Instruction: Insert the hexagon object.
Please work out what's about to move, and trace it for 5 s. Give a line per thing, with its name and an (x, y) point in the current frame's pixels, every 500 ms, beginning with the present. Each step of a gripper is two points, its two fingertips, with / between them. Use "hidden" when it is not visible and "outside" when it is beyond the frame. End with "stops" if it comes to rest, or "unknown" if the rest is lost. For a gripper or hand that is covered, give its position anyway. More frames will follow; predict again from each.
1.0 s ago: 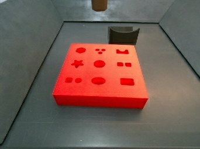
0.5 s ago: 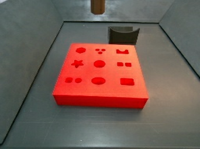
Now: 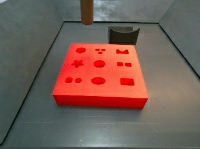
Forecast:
brown hexagonal peg: (87, 4) (83, 13) (82, 20) (80, 25) (79, 30) (78, 31) (77, 33) (78, 37) (77, 41) (76, 45) (75, 49)
gripper: outside (90, 7)/(76, 8) (88, 15)/(75, 16) (87, 19)/(74, 20) (85, 24)/(73, 26) (83, 26)/(71, 28) (82, 28)/(70, 31) (84, 32)/(73, 34) (82, 37)/(71, 39) (81, 41)/(70, 43) (80, 46)/(69, 48)

